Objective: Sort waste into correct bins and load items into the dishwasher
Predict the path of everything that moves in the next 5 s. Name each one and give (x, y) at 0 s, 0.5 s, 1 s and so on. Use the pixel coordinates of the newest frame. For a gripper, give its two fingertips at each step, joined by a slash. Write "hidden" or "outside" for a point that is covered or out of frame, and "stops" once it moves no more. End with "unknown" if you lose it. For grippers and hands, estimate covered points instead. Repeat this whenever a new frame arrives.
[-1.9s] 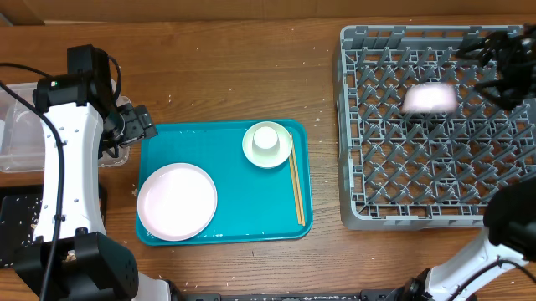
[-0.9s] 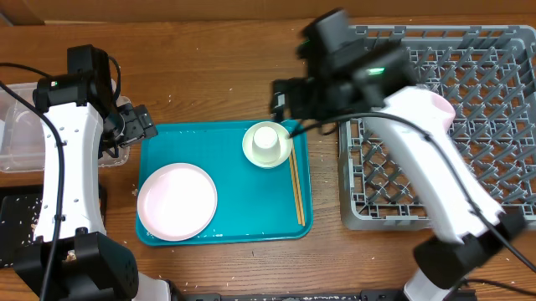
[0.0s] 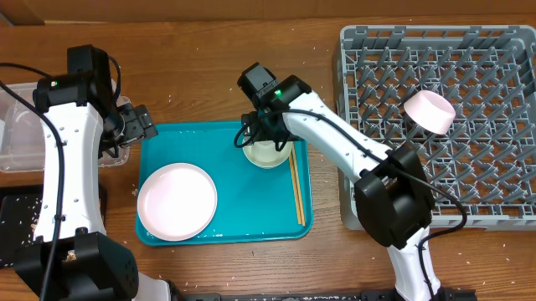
white cup: hidden hidden hidden (432, 83) (529, 128) (512, 160) stops
white bowl: (267, 145) (269, 147) (270, 148) (270, 148) (270, 148) (270, 148) (270, 148) (270, 148) (270, 148) (270, 148) (283, 137)
robot's right gripper: (253, 137)/(288, 133) (254, 143)/(282, 139) (261, 125)/(287, 122) (479, 51)/(510, 70) outside (519, 128)/outside (416, 84)/(449, 104) (236, 146)/(271, 134) (240, 166)/(263, 157) (245, 166)/(260, 161) (252, 158)/(252, 158)

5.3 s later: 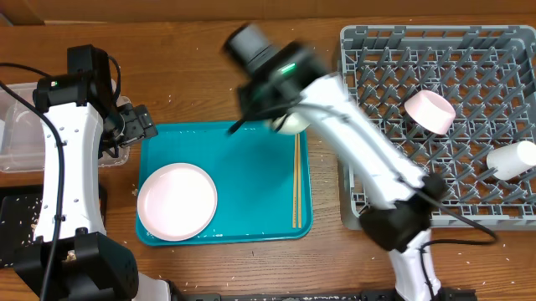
white bowl: (289, 111) (482, 50) (479, 59) (476, 67) (485, 77) (485, 88) (482, 94) stops
robot's right gripper: (264, 113)/(264, 113) (473, 36)/(473, 36) (473, 35)/(473, 35) (474, 50)/(474, 51) (501, 64)/(499, 75) outside (369, 49)/(415, 60) (274, 168)/(303, 166) (276, 175)/(301, 174) (276, 178)/(299, 177) (277, 178)/(295, 178)

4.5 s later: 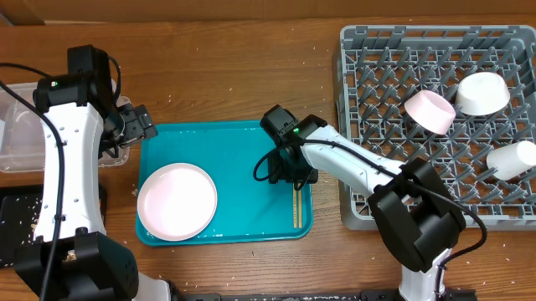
wooden chopstick: (294, 181) (289, 182) (277, 178) (258, 175) (252, 174) (269, 155) (293, 122) (391, 53) (358, 99) hidden hidden
robot's right gripper: (276, 178)/(299, 177) (277, 178)/(295, 178) (293, 176)/(294, 176) (269, 168)/(291, 168) (246, 177)/(265, 178) (260, 178)/(263, 178) (294, 127)/(294, 127) (387, 67)/(387, 67) (362, 95)/(377, 96) (302, 117)/(333, 117) (278, 171)/(309, 169)

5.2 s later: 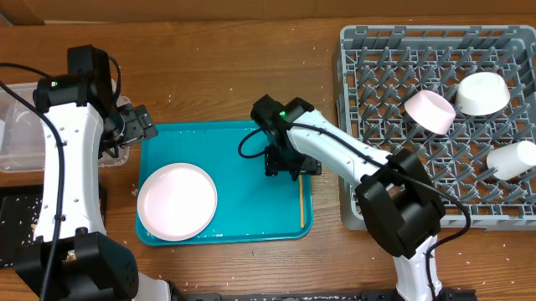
wooden chopstick: (301, 181) (291, 181) (305, 136) (356, 91) hidden hidden hidden hidden hidden hidden hidden
pink plate: (177, 201) (177, 201) (177, 201) (177, 201) (177, 201) (177, 201) (177, 201) (180, 202) (207, 199) (265, 183) (265, 183)
robot's right gripper: (278, 172)/(309, 171) (286, 179)/(294, 178) (311, 128)/(311, 128) (389, 57)/(392, 57) (365, 87)/(390, 87) (289, 99)/(314, 100) (208, 188)/(229, 181) (211, 199)/(229, 194) (251, 196)/(263, 194) (291, 155)/(311, 155) (225, 172)/(248, 165)

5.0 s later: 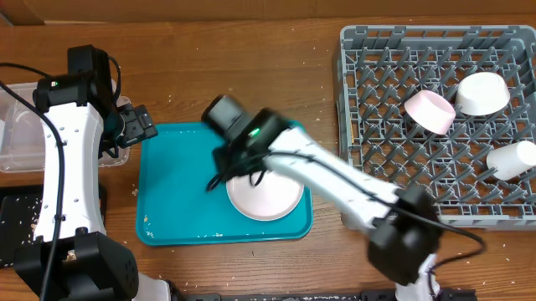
pink plate: (265, 183) (266, 185) (268, 186) (292, 165) (400, 97) (403, 119) (392, 146) (393, 146) (386, 144) (380, 142) (380, 142)
robot's right gripper: (225, 172)/(248, 165) (223, 201)/(240, 193) (233, 200)/(236, 199) (248, 168)/(248, 168) (400, 70)/(400, 70) (391, 114)/(391, 114) (408, 125)/(408, 125) (454, 126)/(457, 132) (454, 131)/(459, 137) (423, 185)/(448, 187) (420, 236)/(471, 234)

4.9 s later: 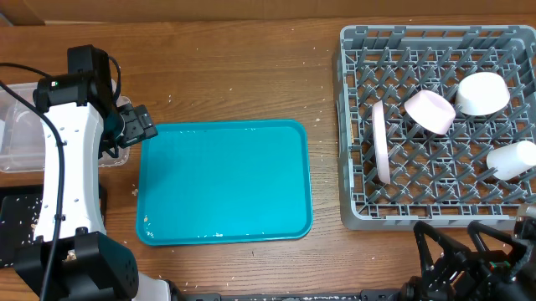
robot's left gripper: (104, 154)/(148, 136) (104, 154)/(148, 136) (104, 154)/(148, 136) (104, 154)/(148, 136) (104, 154)/(148, 136) (104, 154)/(148, 136) (104, 154)/(148, 136) (104, 154)/(148, 136) (109, 161)/(153, 142) (129, 171)/(170, 157) (143, 192)/(185, 187)
robot's right gripper: (420, 237)/(471, 234) (420, 236)/(472, 234) (411, 205)/(463, 195) (367, 190)/(409, 159) (367, 185)/(411, 162) (385, 173)/(430, 166) (392, 170)/(437, 167) stops

